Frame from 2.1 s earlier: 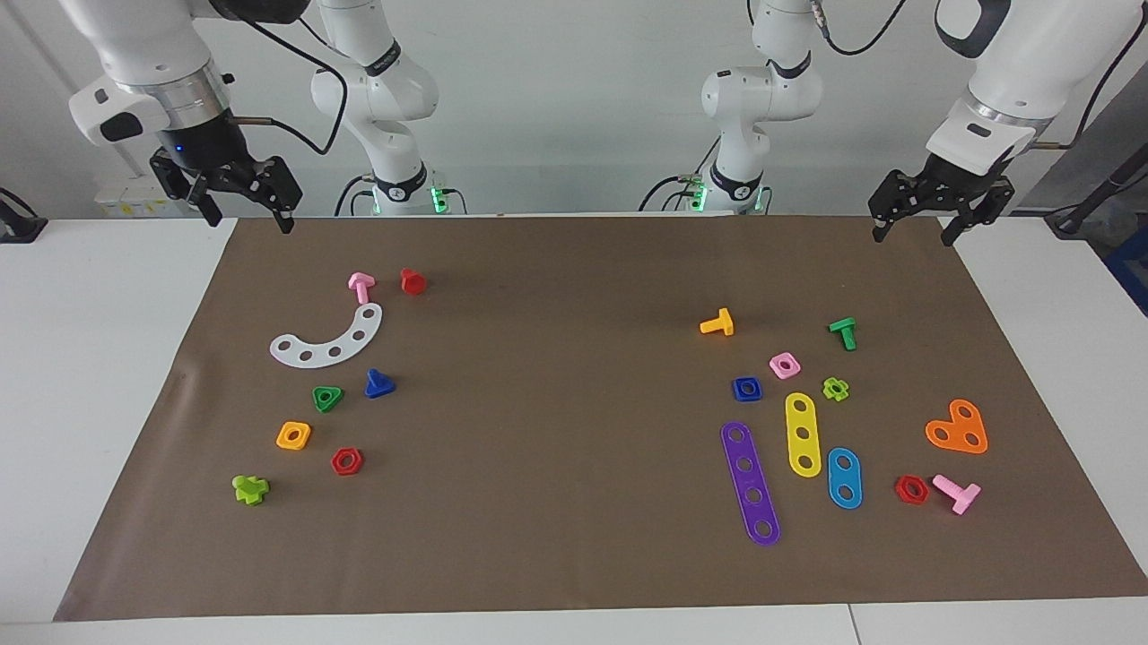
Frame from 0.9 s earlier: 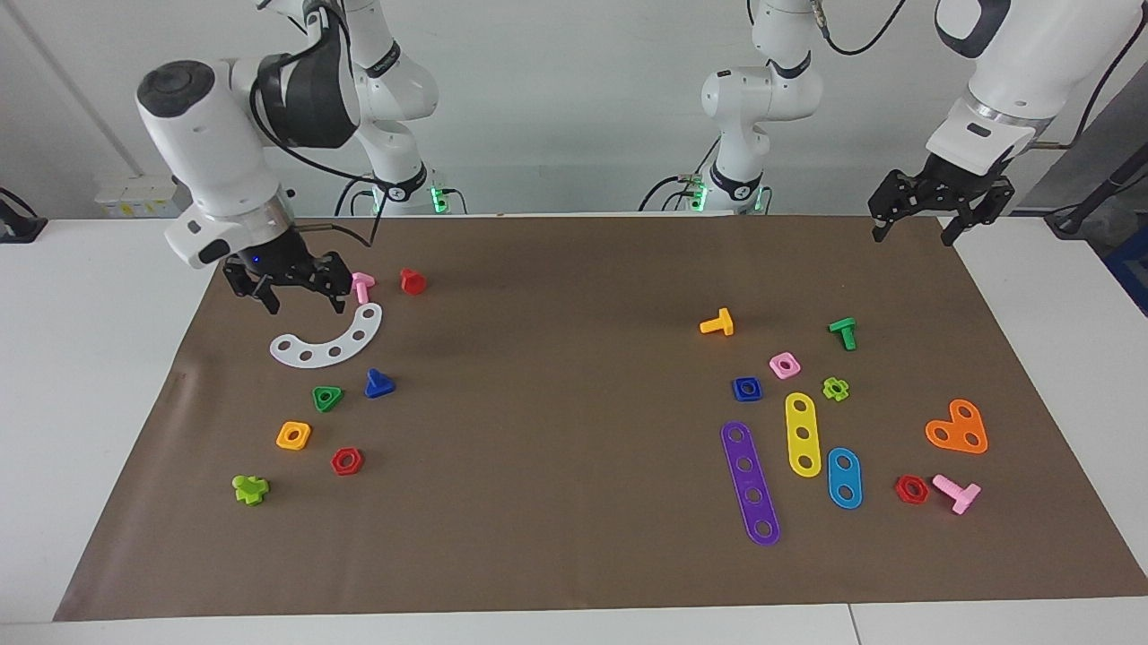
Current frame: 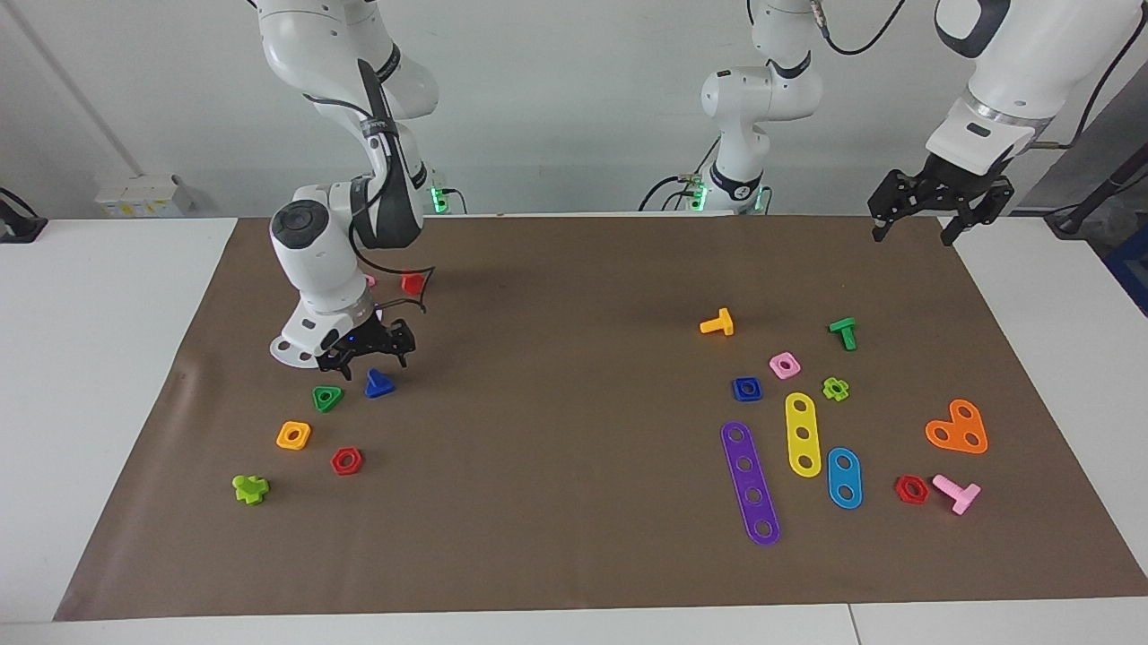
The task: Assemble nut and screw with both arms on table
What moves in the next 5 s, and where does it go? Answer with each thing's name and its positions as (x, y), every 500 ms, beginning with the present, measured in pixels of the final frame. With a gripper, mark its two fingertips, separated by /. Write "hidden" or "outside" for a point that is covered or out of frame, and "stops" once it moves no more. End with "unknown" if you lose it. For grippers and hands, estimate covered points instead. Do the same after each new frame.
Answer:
blue screw with triangular head: (378, 383) (378, 383) (378, 383) (378, 383) (378, 383) (371, 363) (474, 356) (575, 363) (586, 374) stops
robot's right gripper: (351, 376)/(401, 364) (357, 382)/(400, 370) (362, 383)/(390, 375) (372, 383)/(383, 380) (372, 383)/(383, 380) (361, 362)/(373, 360) (475, 351)/(487, 350) (572, 360)/(582, 360) (584, 372)/(594, 372) (575, 372)/(595, 373) (546, 366)/(597, 370)

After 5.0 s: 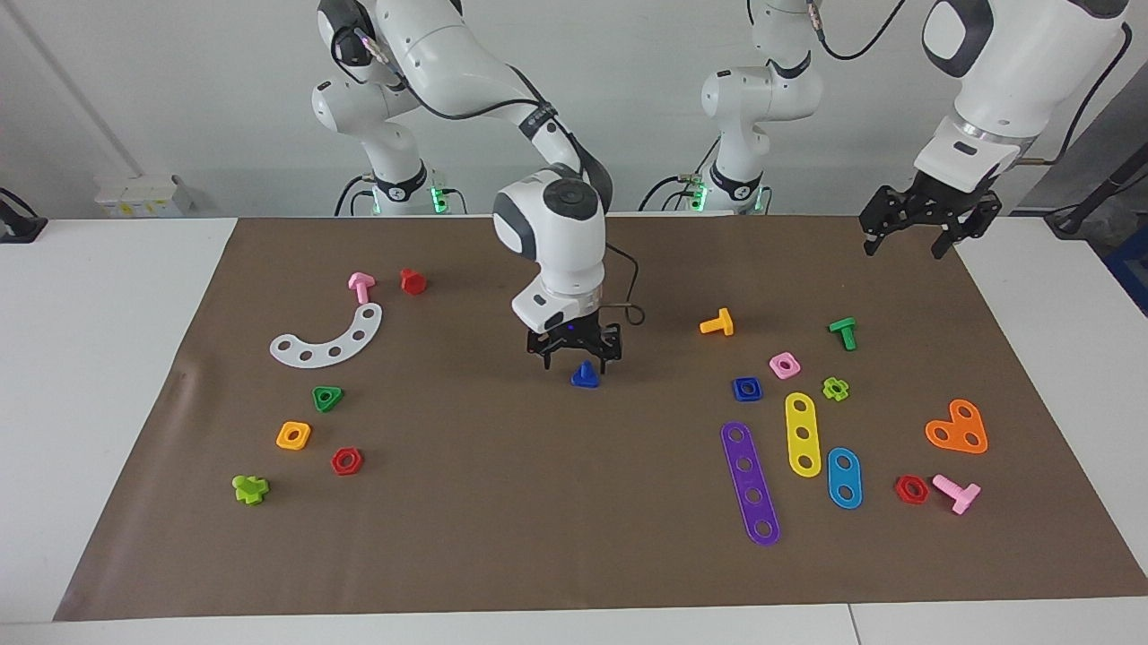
blue square nut: (746, 389) (746, 389) (746, 389) (746, 389) (746, 389) (752, 390) (725, 388) (668, 376) (617, 365) (596, 358) (589, 357)
robot's left gripper: (875, 249)/(938, 250) (826, 305)/(883, 305) (773, 362)/(822, 361) (739, 388)/(783, 387) (733, 391)/(773, 390) (741, 393)/(764, 392) (723, 395)/(747, 393) (656, 380)/(680, 379) (600, 371)/(624, 370) (582, 362)/(606, 363) (577, 360)/(601, 361)
robot's right gripper: (551, 367)/(601, 371) (447, 351)/(503, 362) (306, 312)/(367, 320) (255, 242)/(320, 248) (254, 237)/(319, 241) stops

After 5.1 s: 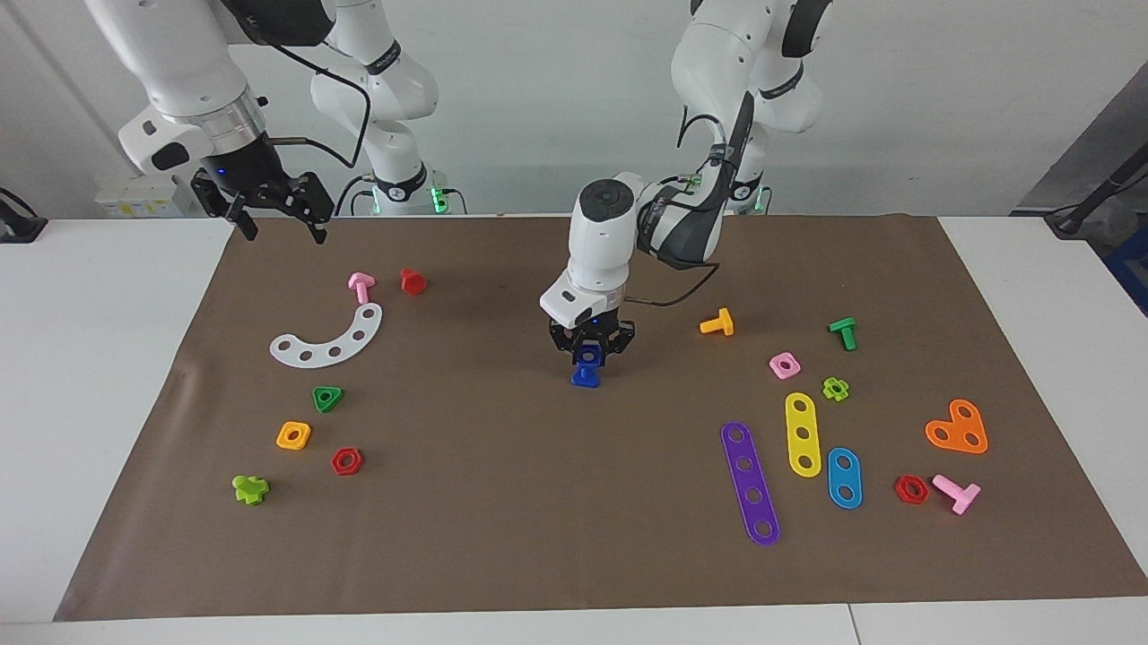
robot's left gripper: (577, 360)/(601, 361) (576, 363)/(600, 364) (575, 366)/(599, 367) (563, 361)/(612, 364) (611, 354)/(662, 355) (740, 334)/(795, 335) (846, 286)/(908, 286) (909, 233)/(977, 232) (884, 225)/(947, 225) stops

